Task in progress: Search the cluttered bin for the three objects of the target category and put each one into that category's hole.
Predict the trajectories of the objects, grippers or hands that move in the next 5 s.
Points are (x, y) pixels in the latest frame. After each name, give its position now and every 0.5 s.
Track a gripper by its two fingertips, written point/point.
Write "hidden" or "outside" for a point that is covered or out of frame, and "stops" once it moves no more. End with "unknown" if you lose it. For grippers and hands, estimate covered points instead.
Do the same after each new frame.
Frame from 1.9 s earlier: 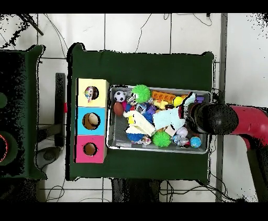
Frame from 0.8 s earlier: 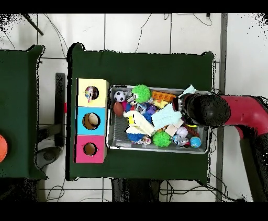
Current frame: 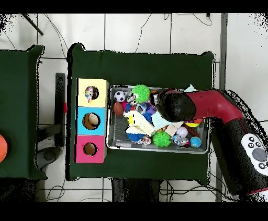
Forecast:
light blue cloth: (172, 110) (172, 110) (172, 110) (172, 110) (173, 110) (175, 110) (177, 110) (179, 113) stops
green spiky ball: (141, 93) (140, 94) (140, 94) (142, 93) (143, 92) (148, 96) (162, 107) (171, 113) (169, 104) (168, 101) (168, 101)
gripper: (154, 94)/(162, 92) (146, 96)/(153, 94) (140, 99)/(148, 97) (145, 96)/(149, 95) (148, 93)/(148, 93) (149, 98)/(149, 98) (165, 113)/(165, 113) (172, 118)/(172, 118) (169, 119)/(177, 118) (162, 117)/(171, 116) (147, 115)/(155, 114)

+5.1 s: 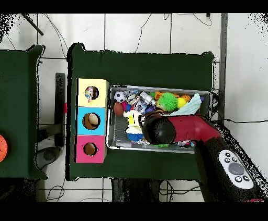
light blue cloth: (181, 113) (182, 113) (182, 113) (182, 113) (184, 113) (188, 113) (189, 113) (191, 113) (192, 113) (194, 115) (194, 115)
cream cloth: (139, 124) (139, 124) (139, 125) (139, 125) (141, 125) (145, 126) (147, 125) (148, 125) (153, 124) (159, 123) (162, 122)
blue spiky ball: (135, 134) (135, 134) (135, 134) (135, 134) (136, 134) (136, 132) (137, 132) (137, 131) (138, 130) stops
gripper: (144, 116)/(152, 114) (137, 120)/(145, 118) (142, 113)/(148, 112) (143, 111)/(143, 111) (146, 113)/(146, 113) (155, 117)/(156, 117) (156, 116)/(156, 116) (156, 115)/(156, 115) (163, 118)/(163, 118) (169, 117)/(170, 117) (172, 116)/(172, 116)

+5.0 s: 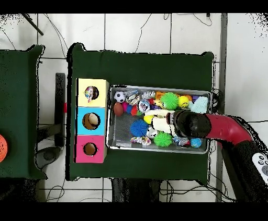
cream cloth: (162, 122) (162, 122) (159, 122) (158, 122) (158, 122) (158, 122) (158, 123) (156, 124) (155, 126) stops
gripper: (172, 116)/(172, 116) (169, 115)/(177, 115) (161, 114)/(169, 113) (141, 114)/(149, 112) (134, 117)/(142, 114) (137, 122)/(145, 120) (141, 129)/(149, 127) (144, 132)/(152, 131) (148, 139)/(155, 138) (147, 141)/(155, 140) (139, 146)/(147, 145)

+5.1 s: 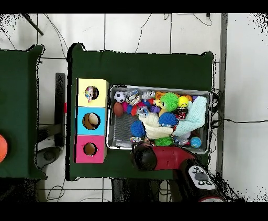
gripper: (139, 146)/(146, 145) (137, 146)/(145, 145) (135, 144)/(143, 143) (135, 143)/(142, 142) (138, 142)/(139, 142) (139, 141)/(139, 141) (134, 136)/(134, 136) (127, 129)/(127, 129) (122, 128)/(130, 129) (123, 130)/(131, 130) (134, 132)/(142, 132)

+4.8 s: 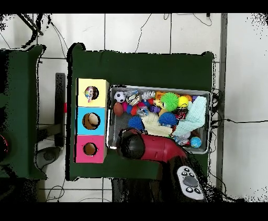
gripper: (128, 131)/(137, 131) (142, 132)/(150, 132) (143, 131)/(151, 131) (141, 132)/(149, 131) (140, 135)/(148, 135) (137, 139)/(144, 138) (132, 143)/(139, 143) (131, 142)/(136, 142) (132, 140)/(132, 140) (131, 140)/(131, 140) (130, 142)/(130, 142)

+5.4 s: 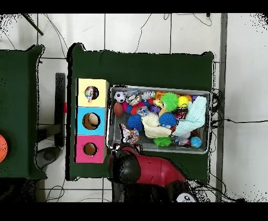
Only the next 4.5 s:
colorful snack packet: (130, 135) (115, 139) (93, 129) (86, 116) (89, 105) (92, 97) (92, 92) (92, 87) (91, 82) (90, 80)
gripper: (126, 144)/(126, 144) (111, 150)/(111, 150) (89, 138)/(89, 138) (81, 124)/(81, 124) (85, 115)/(85, 115) (88, 106)/(88, 106) (86, 100)/(86, 100) (85, 94)/(85, 94) (87, 89)/(87, 89) (87, 88)/(87, 88)

